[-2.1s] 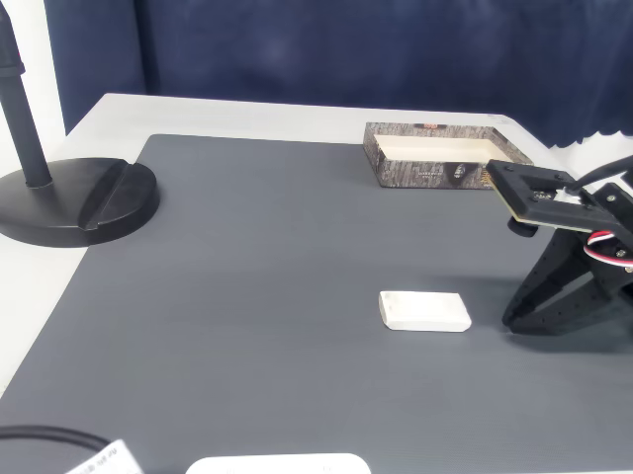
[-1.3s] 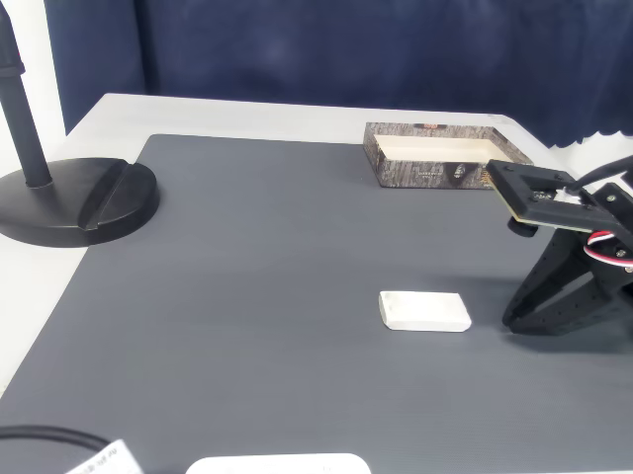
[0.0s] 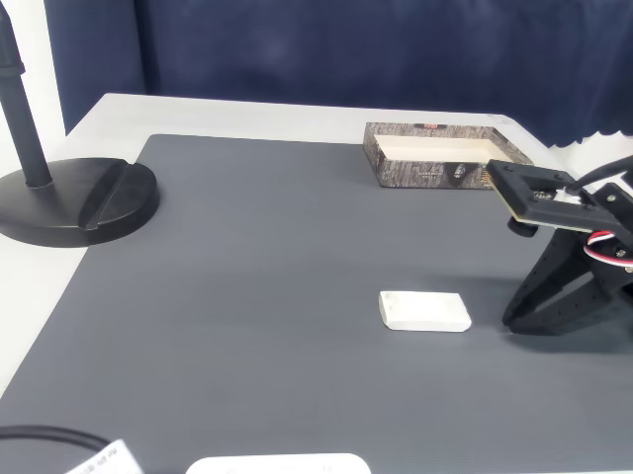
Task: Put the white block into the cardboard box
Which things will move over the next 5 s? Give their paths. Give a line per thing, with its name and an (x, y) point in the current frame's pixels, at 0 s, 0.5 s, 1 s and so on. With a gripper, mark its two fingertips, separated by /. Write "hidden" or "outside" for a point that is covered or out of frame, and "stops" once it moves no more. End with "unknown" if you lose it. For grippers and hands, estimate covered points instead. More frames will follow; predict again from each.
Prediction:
black robot gripper: (504, 321)/(512, 330) (489, 305)/(497, 314) (474, 289)/(481, 298) (459, 273)/(466, 281) (431, 273)/(447, 277) (423, 272)/(443, 283) (427, 269)/(449, 297) (429, 268)/(451, 309) (420, 276)/(444, 319) (412, 283)/(437, 329) (407, 286)/(431, 332)

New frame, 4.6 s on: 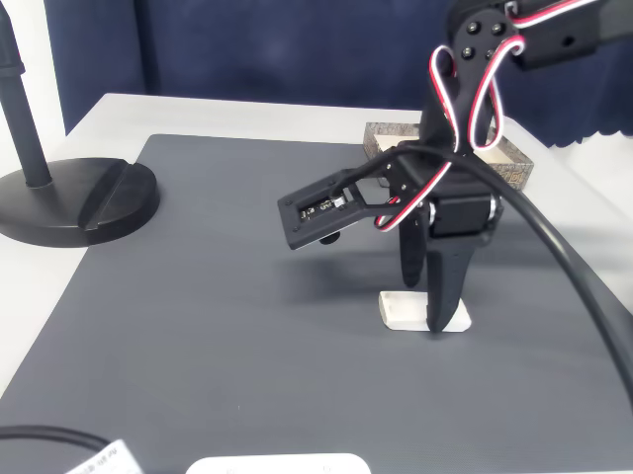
white block: (424, 311) (423, 311) (423, 310) (423, 298) (424, 277) (425, 257) (434, 206) (443, 156) (448, 119) (440, 134) (437, 150)
black robot gripper: (410, 284)/(435, 331) (407, 286)/(430, 332) (403, 288)/(424, 333) (403, 276)/(422, 320) (406, 255)/(422, 297) (408, 234)/(422, 274) (419, 187)/(431, 221) (430, 140)/(439, 168) (438, 106)/(445, 128) (430, 122)/(439, 143) (426, 137)/(436, 159)

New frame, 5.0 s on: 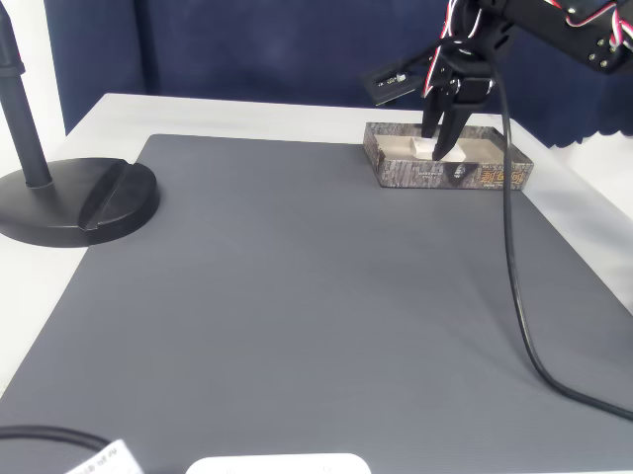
black robot gripper: (426, 137)/(436, 159) (422, 140)/(435, 162) (420, 138)/(435, 160) (421, 115)/(437, 138) (424, 101)/(440, 123) (433, 120)/(443, 136) (442, 140)/(447, 148) (471, 212)/(478, 221) (494, 272)/(503, 282) (491, 287)/(499, 296) (488, 301)/(496, 310)

